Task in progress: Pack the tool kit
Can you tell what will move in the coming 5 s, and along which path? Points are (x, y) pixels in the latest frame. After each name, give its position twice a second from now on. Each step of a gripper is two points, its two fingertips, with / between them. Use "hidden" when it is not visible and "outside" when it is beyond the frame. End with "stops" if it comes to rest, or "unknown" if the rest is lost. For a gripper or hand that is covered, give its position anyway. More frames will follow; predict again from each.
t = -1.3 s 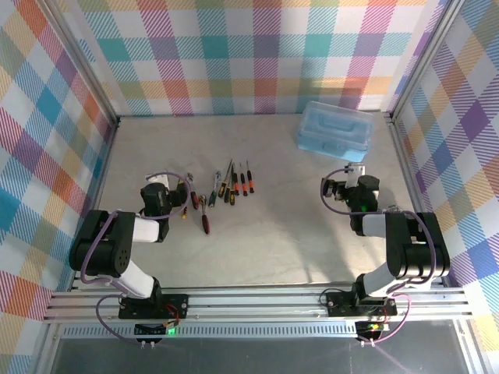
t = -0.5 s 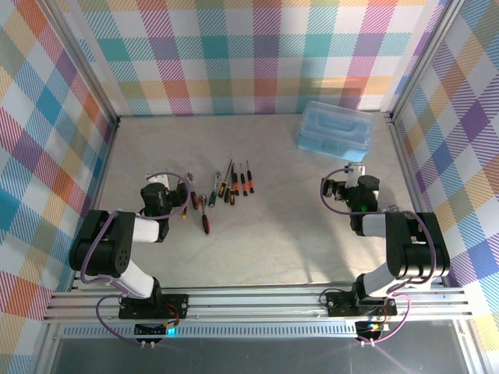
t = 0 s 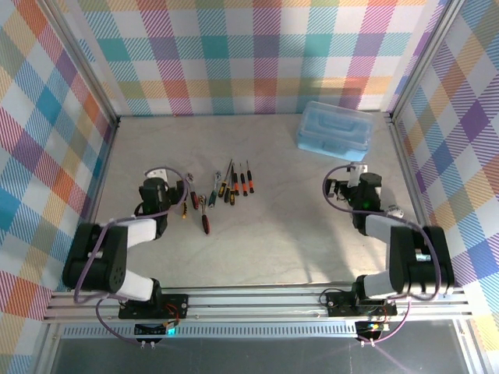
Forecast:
blue toolbox with clear lid: (334, 132) (333, 133) (332, 135) (331, 136) (316, 149) (312, 156) (311, 163) (309, 168) (306, 172) (306, 174) (300, 177)
robot's left gripper: (154, 185)/(180, 181) (156, 159)/(184, 154) (161, 180)/(191, 178) (174, 182)/(202, 181) (217, 172)/(244, 175) (249, 163)/(274, 167) (252, 161)/(276, 166) (249, 157)/(274, 162) (230, 171)/(256, 176) (227, 176)/(253, 180) (227, 174)/(253, 179)
robot's right gripper: (329, 179)/(355, 179) (362, 115)/(390, 121) (351, 130)/(374, 137) (342, 141)/(365, 149) (326, 151)/(350, 158) (323, 122)/(347, 123) (316, 145)/(337, 146) (310, 172)/(334, 174) (302, 164)/(326, 163) (305, 165)/(323, 165) (312, 170)/(321, 177)

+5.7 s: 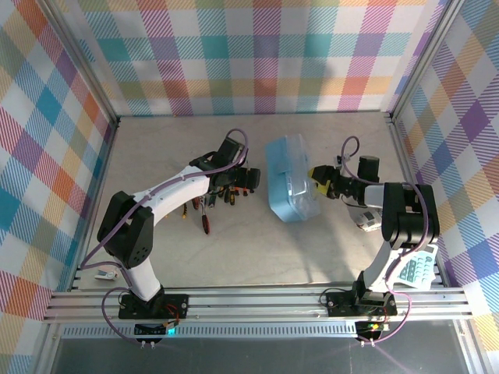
robot's left gripper: (227, 173)/(253, 177) (227, 173)/(253, 177) (243, 153)/(269, 155) (268, 168)/(288, 161) (273, 169)/(293, 162) (274, 167)/(295, 159) (276, 166)/(296, 158) (280, 165)/(296, 157) (285, 165)/(298, 159) (276, 167)/(286, 163) (266, 190)/(280, 182)
robot's right gripper: (307, 175)/(313, 184) (309, 176)/(319, 188) (318, 157)/(333, 164) (304, 168)/(316, 172) (300, 171)/(309, 173) (298, 170)/(306, 172) (294, 168)/(301, 168) (297, 165)/(304, 166) (299, 163)/(306, 164) (291, 163)/(299, 163) (294, 166)/(308, 165)

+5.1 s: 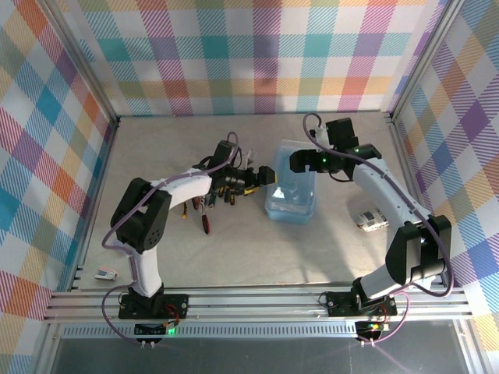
robot's left gripper: (259, 187)/(276, 181) (218, 178)/(243, 176) (206, 190)/(232, 188) (236, 175)/(258, 171) (271, 168)/(288, 162) (282, 158)/(297, 151) (288, 151)/(302, 145) (294, 148)/(308, 141) (295, 147)/(310, 140) (297, 146)/(312, 140) (247, 139)/(267, 133)
robot's right gripper: (294, 164)/(317, 162) (292, 173)/(317, 173) (294, 173)/(313, 174) (303, 168)/(318, 171) (306, 164)/(317, 168) (305, 164)/(315, 169) (312, 157)/(332, 162) (300, 172)/(326, 163) (289, 184)/(314, 171) (295, 185)/(321, 172) (303, 180)/(325, 171)

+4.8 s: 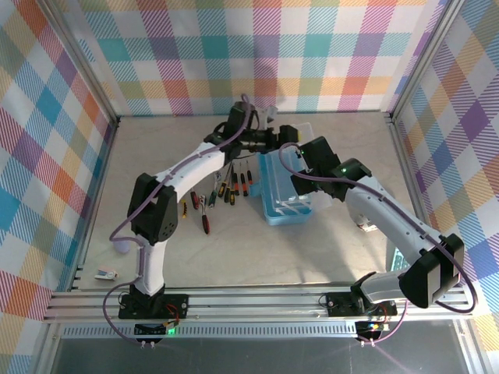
blue toolbox with clear lid: (294, 177) (295, 177) (297, 177) (301, 178) (305, 181) stops
ratchet wrench with red and black handle: (193, 192) (193, 192) (193, 192) (193, 192) (193, 192) (193, 192) (193, 192) (193, 192) (193, 189) (199, 179) (226, 172)
robot's left gripper: (283, 143)/(299, 138) (231, 173)/(253, 169) (241, 189)/(263, 186) (242, 190)/(264, 187) (236, 181)/(260, 179) (187, 189)/(213, 183) (186, 186)/(204, 182) (187, 184)/(197, 182) (192, 181)/(192, 181) (195, 168)/(196, 168) (230, 161)/(231, 161)
robot's right gripper: (301, 181)/(323, 171) (305, 178)/(327, 170) (310, 179)/(332, 171) (335, 178)/(359, 174) (321, 180)/(351, 173) (297, 187)/(323, 179) (288, 191)/(312, 182) (287, 192)/(312, 182) (287, 192)/(312, 183) (282, 194)/(305, 184) (241, 188)/(260, 179)

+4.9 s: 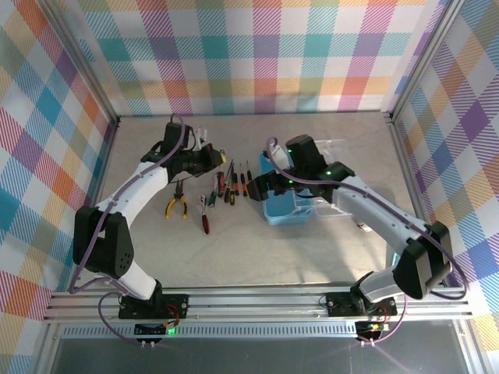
ratchet wrench with red and black handle: (221, 172) (242, 169) (242, 170) (258, 169) (273, 181) (273, 186) (268, 195) stops
yellow-handled pliers: (177, 200) (177, 200) (177, 200) (177, 200) (177, 200) (177, 200) (177, 200) (177, 200) (176, 193) (188, 178) (219, 169)
robot's left gripper: (223, 161)/(224, 161) (242, 161)/(242, 161) (242, 160)/(242, 160) (224, 164)/(238, 158) (167, 192)/(194, 184) (161, 202)/(185, 195) (159, 204)/(170, 200) (163, 214)/(173, 212) (169, 211)/(171, 211) (188, 171)/(189, 170) (238, 177)/(238, 177)
robot's right gripper: (248, 189)/(268, 179) (229, 182)/(245, 176) (232, 178)/(239, 176) (246, 180)/(248, 179) (273, 187)/(276, 186) (269, 187)/(275, 186) (261, 177)/(280, 171) (262, 173)/(284, 167) (261, 177)/(287, 168) (245, 176)/(267, 167) (238, 175)/(252, 170)

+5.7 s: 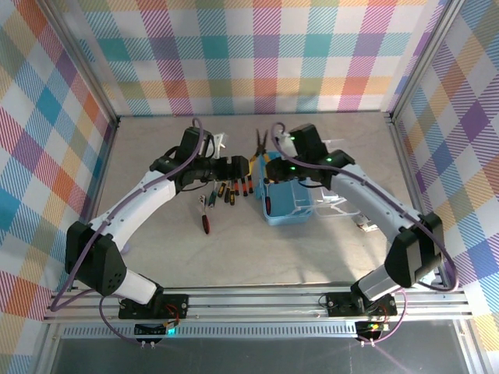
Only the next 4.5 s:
yellow-handled pliers: (261, 155) (305, 157) (305, 170) (303, 171) (302, 175) stops
robot's left gripper: (226, 170)/(246, 168) (195, 170)/(219, 165) (194, 176)/(218, 171) (194, 177)/(218, 172) (192, 177)/(217, 173) (190, 189)/(213, 185) (194, 207)/(206, 205) (197, 205)/(209, 203) (212, 187)/(220, 187) (217, 188)/(224, 188)
robot's right gripper: (267, 171)/(268, 170) (310, 177)/(311, 177) (309, 183)/(310, 183) (303, 182)/(307, 182) (298, 180)/(311, 179) (286, 173)/(312, 167) (278, 178)/(303, 171) stops

